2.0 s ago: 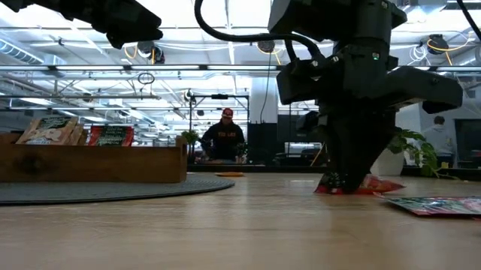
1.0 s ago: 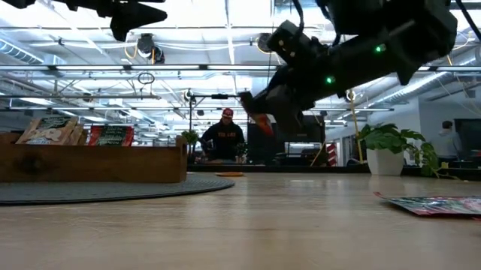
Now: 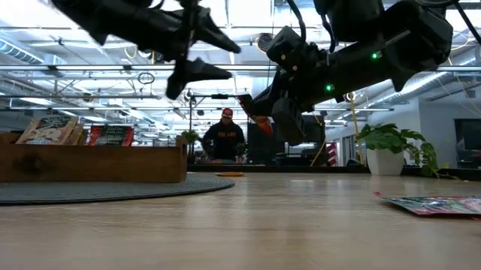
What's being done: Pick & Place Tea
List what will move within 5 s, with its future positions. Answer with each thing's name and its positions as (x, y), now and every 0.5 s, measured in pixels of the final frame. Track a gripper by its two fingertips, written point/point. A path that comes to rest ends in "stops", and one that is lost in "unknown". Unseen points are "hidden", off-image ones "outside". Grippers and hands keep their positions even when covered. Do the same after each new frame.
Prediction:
red tea packet: (256, 115) (253, 112) (250, 111) (249, 111) (249, 111) (248, 111) (221, 112) (187, 114) (153, 116) (119, 125) (91, 134)
robot's left gripper: (233, 72)/(240, 48) (238, 84)/(242, 74) (240, 109)/(242, 109) (245, 97)/(247, 97) (240, 95)/(241, 96) (239, 96)/(240, 97) (242, 94)/(243, 94) (236, 94)/(236, 94) (149, 93)/(149, 93) (99, 101)/(99, 101) (83, 116)/(83, 117)
robot's right gripper: (246, 109)/(246, 109) (242, 106)/(242, 106) (237, 102)/(237, 102) (237, 102)/(237, 102) (237, 103)/(237, 103) (237, 103)/(237, 103) (238, 103)/(238, 103) (237, 101)/(237, 100) (236, 98)/(237, 96) stops

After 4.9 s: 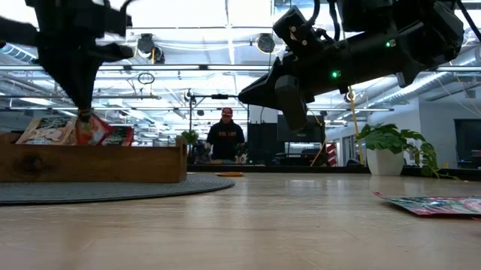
red tea packet: (92, 132) (91, 137) (93, 138) (92, 138) (92, 138) (91, 139) (91, 139) (88, 140) (80, 142) (80, 143) (87, 141)
robot's left gripper: (87, 110)/(87, 110) (90, 119)/(89, 119) (103, 115)/(93, 119) (84, 120)/(66, 119) (109, 85)/(95, 76) (86, 142)/(61, 146) (95, 143)/(80, 154) (96, 113)/(82, 116) (69, 112)/(55, 113) (42, 153)/(26, 162) (77, 133)/(68, 142)

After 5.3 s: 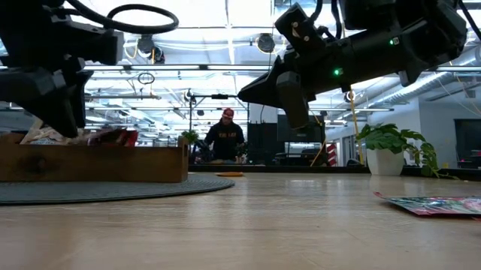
red tea packet: (98, 140) (100, 140) (99, 140) (101, 139) (100, 139) (98, 140) (99, 140) (101, 141) (109, 141) (116, 141) (116, 140)
robot's left gripper: (79, 129)/(71, 138) (80, 131)/(74, 139) (108, 123)/(104, 132) (92, 139)/(88, 150) (118, 114)/(115, 123) (123, 28)/(121, 28) (102, 129)/(102, 127) (105, 143)/(105, 143) (96, 146)/(96, 146) (107, 149)/(107, 149) (125, 128)/(125, 128)
robot's right gripper: (237, 95)/(238, 94) (237, 95)/(238, 94) (237, 95)/(238, 94) (237, 94)/(238, 93) (237, 91)/(237, 90) (238, 80)/(239, 79) (242, 71)/(243, 70) stops

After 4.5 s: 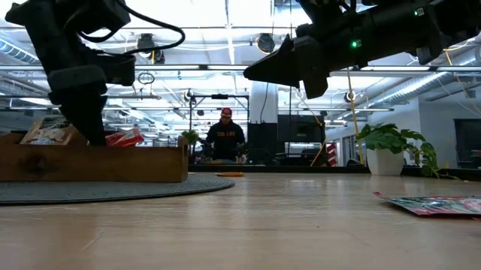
red tea packet: (116, 141) (116, 140) (123, 140) (138, 141) (146, 142) (147, 144) (147, 142) (147, 142) (148, 143) (150, 141) (136, 135)
robot's left gripper: (107, 149)/(107, 149) (125, 128)/(125, 128) (154, 134)/(154, 134) (141, 133)/(141, 132) (138, 134)/(140, 129) (145, 135)/(150, 129) (147, 127)/(151, 122) (140, 130)/(146, 127) (146, 132)/(151, 128) (149, 134)/(150, 133) (130, 85)/(130, 85)

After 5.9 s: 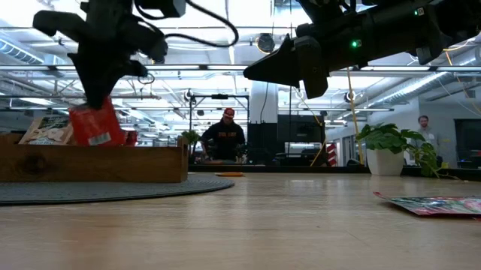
red tea packet: (96, 124) (95, 131) (101, 138) (106, 142) stops
red tea packet: (440, 205) (440, 205) (440, 205) (440, 205) (440, 205) (439, 205) (439, 204) (438, 204) (443, 205) (458, 208) (456, 206)
robot's left gripper: (92, 109)/(92, 109) (91, 118)/(91, 118) (103, 120)/(102, 120) (128, 101)/(122, 96) outside outside outside stops
robot's right gripper: (243, 73)/(243, 72) (243, 73)/(243, 72) (243, 73)/(243, 72) (243, 75)/(244, 74) (298, 28)/(297, 30) outside outside/(424, 183) outside/(462, 252) outside outside outside/(460, 255)

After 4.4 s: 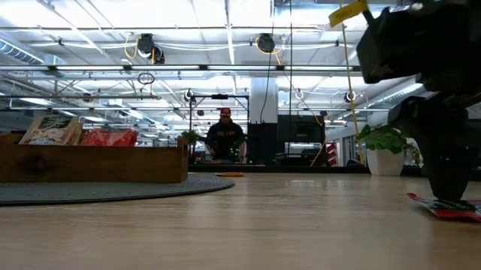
red tea packet: (458, 208) (458, 208) (449, 197) (379, 164) (268, 111) (223, 96) (218, 84) (219, 84) (200, 87) (152, 92) (113, 97)
robot's left gripper: outside outside outside outside outside outside (201, 74)/(209, 55) (212, 79)/(221, 62) (214, 75)/(215, 75) (173, 68)/(173, 68) (119, 94)/(119, 94)
robot's right gripper: outside outside/(460, 255) outside/(479, 267) (365, 181)/(365, 181) (244, 94)/(244, 94) (214, 86)/(214, 86) (212, 76)/(212, 76) (212, 77)/(212, 77) (211, 80)/(212, 79) (213, 89)/(222, 83) (229, 96)/(239, 90)

